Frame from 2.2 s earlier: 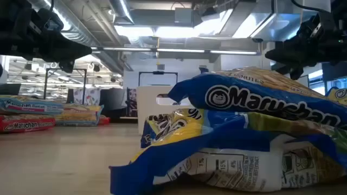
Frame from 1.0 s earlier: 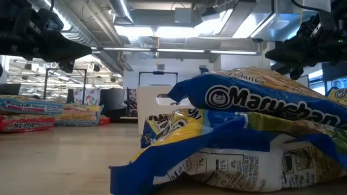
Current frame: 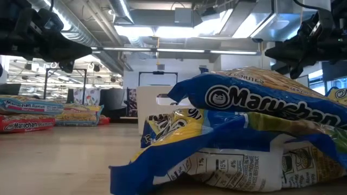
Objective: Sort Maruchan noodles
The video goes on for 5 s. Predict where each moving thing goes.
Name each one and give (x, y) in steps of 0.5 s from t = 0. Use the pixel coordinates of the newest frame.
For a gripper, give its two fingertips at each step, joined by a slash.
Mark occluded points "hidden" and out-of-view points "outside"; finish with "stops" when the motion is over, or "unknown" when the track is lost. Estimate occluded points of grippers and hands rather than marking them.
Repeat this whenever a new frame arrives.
robot's left gripper: (92, 51)/(91, 51) (93, 27)/(93, 26) (99, 23)/(99, 23) (112, 33)/(112, 33) (113, 36)/(113, 36) (113, 37)/(113, 36) (113, 37)/(113, 36) (113, 37)/(113, 37) (113, 33)/(113, 33) stops
robot's right gripper: (266, 49)/(266, 49) (264, 49)/(264, 49) (255, 43)/(255, 43) (298, 59)/(298, 59) (330, 66)/(337, 77) (335, 87)/(344, 93) (325, 96)/(327, 99) (286, 97)/(286, 97) (276, 90)/(276, 92) (289, 101)/(285, 111) (299, 113)/(293, 127)

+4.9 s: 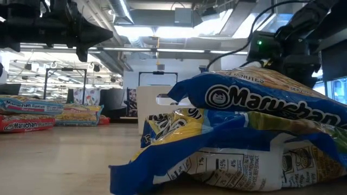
blue soy sauce ramen packet: hidden hidden hidden hidden (233, 71) (212, 75) (191, 79) (183, 79) (186, 84) (191, 90) (194, 88)
white plastic bin: (172, 111) (172, 111) (172, 111) (172, 111) (172, 111) (173, 111) (173, 111) (173, 111) (175, 111) (177, 111) (180, 111)
robot's left gripper: (113, 34)/(113, 34) (113, 35)/(113, 34) (113, 34)/(113, 34) (113, 35)/(113, 35) (113, 36)/(113, 36) (113, 46)/(113, 46) stops
robot's right gripper: (295, 114)/(289, 126) (298, 114)/(295, 120) (279, 102)/(279, 102) (253, 81)/(253, 81) (225, 55)/(225, 55) (189, 42)/(189, 42) (177, 69)/(177, 69) (180, 80)/(180, 80) (184, 70)/(184, 70) (188, 86)/(188, 86) (193, 77)/(193, 77)

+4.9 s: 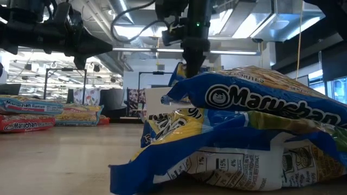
blue soy sauce ramen packet: (194, 85) (194, 102) (182, 105) (179, 100) (181, 101) (183, 110) stops
white plastic bin: (179, 111) (182, 111) (173, 111) (169, 111) (172, 111) (176, 112) stops
robot's left gripper: (113, 48)/(113, 47) (113, 48)/(113, 47) (113, 48)/(113, 47) (113, 48)/(113, 47) (112, 47)/(112, 47) (112, 47)/(112, 47) (112, 46)/(112, 46) (125, 18)/(125, 18) outside (163, 13)/(163, 13) (141, 6)/(141, 5)
robot's right gripper: (191, 78)/(191, 78) (198, 94)/(198, 94) (183, 101)/(183, 101) (178, 88)/(178, 88) (183, 97)/(183, 97) (181, 99)/(181, 96) (195, 67)/(193, 67) (224, 43)/(220, 51) (278, 32)/(264, 49) outside/(302, 30) (296, 51)/(271, 94)

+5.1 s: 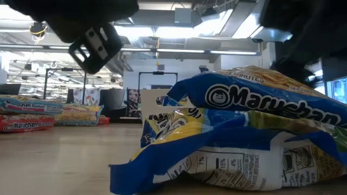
blue soy sauce ramen packet: (266, 101) (270, 103) (275, 105) (279, 105) (284, 102) (290, 78) (292, 53) (277, 48) (245, 18) (205, 34) (194, 64)
blue soy sauce ramen packet: (239, 152) (230, 152) (222, 151) (219, 147) (214, 145) (227, 136) (248, 125) (225, 130) (192, 135) (185, 136) (185, 136)
robot's left gripper: (136, 9)/(136, 8) (193, 45)/(193, 44) (230, 118)/(230, 117) (232, 109)/(232, 109) (233, 108)/(233, 107) (219, 87)/(219, 86) (208, 50)/(208, 50) (175, 151)/(175, 151) (135, 89)/(135, 89) (94, 85)/(94, 85) (97, 87)/(97, 86)
robot's right gripper: (277, 62)/(256, 100) (281, 81)/(256, 117) (304, 72)/(264, 123) (290, 35)/(256, 104) (282, 62)/(264, 98) (312, 44)/(301, 63) (308, 32)/(295, 51) outside/(302, 23) outside/(229, 3) (191, 22)/(191, 26) (188, 58)/(188, 60)

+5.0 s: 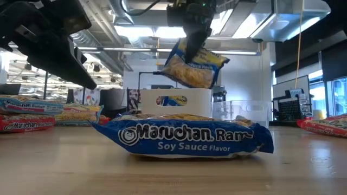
blue soy sauce ramen packet: (194, 64) (195, 80) (199, 99) (198, 102) (197, 105) (196, 107) stops
blue soy sauce ramen packet: (185, 136) (185, 136) (185, 136) (185, 136) (185, 136) (185, 136) (185, 136) (184, 136) (183, 136) (179, 137) (195, 148)
white plastic bin: (176, 112) (181, 112) (190, 112) stops
robot's left gripper: (97, 87)/(97, 86) (98, 86)/(98, 86) (98, 84)/(98, 84) (99, 84)/(98, 84) (98, 85)/(98, 84) (99, 83)/(99, 83) (110, 60)/(110, 60) (96, 97)/(96, 97) (134, 143)/(134, 143) (132, 160)/(132, 160) (122, 159)/(122, 159)
robot's right gripper: (188, 58)/(188, 60) (188, 78)/(188, 79) (191, 94)/(191, 94) (188, 102)/(188, 102) (191, 97)/(191, 96) (197, 82)/(195, 81) (224, 19)/(213, 29) (241, 83)/(233, 86) (222, 95)/(225, 96) (220, 125)/(223, 122) (281, 111)/(261, 126)

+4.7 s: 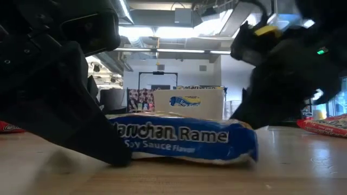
blue soy sauce ramen packet: (195, 109) (195, 109) (195, 109) hidden hidden hidden (195, 109) (195, 109) (195, 109) (203, 109) hidden
blue soy sauce ramen packet: (172, 138) (210, 154) (210, 154) (211, 141) (211, 127) (211, 114) (202, 52) (192, 29) (190, 52) (196, 60) (203, 71)
white plastic bin: (189, 112) (189, 112) (189, 112) hidden hidden hidden (189, 112) (189, 112) (189, 112) (200, 112) (207, 112)
robot's left gripper: (129, 163)/(129, 163) (108, 157)/(108, 157) (68, 156)/(67, 156) (126, 144)/(126, 144) (155, 130)/(155, 130) (152, 129)/(152, 129) (63, 91)/(62, 91) (105, 58)/(105, 58) (139, 96)/(139, 96) (166, 113)/(166, 113) (160, 118)/(160, 118)
robot's right gripper: (226, 132)/(225, 131) (283, 75)/(272, 105) (246, 110)/(257, 140) (212, 123)/(229, 156) (188, 94)/(203, 132) (180, 69)/(185, 97) outside/(182, 10) (182, 23)/(183, 26) (190, 49)/(190, 50) (195, 55)/(195, 57) (205, 79)/(205, 80)

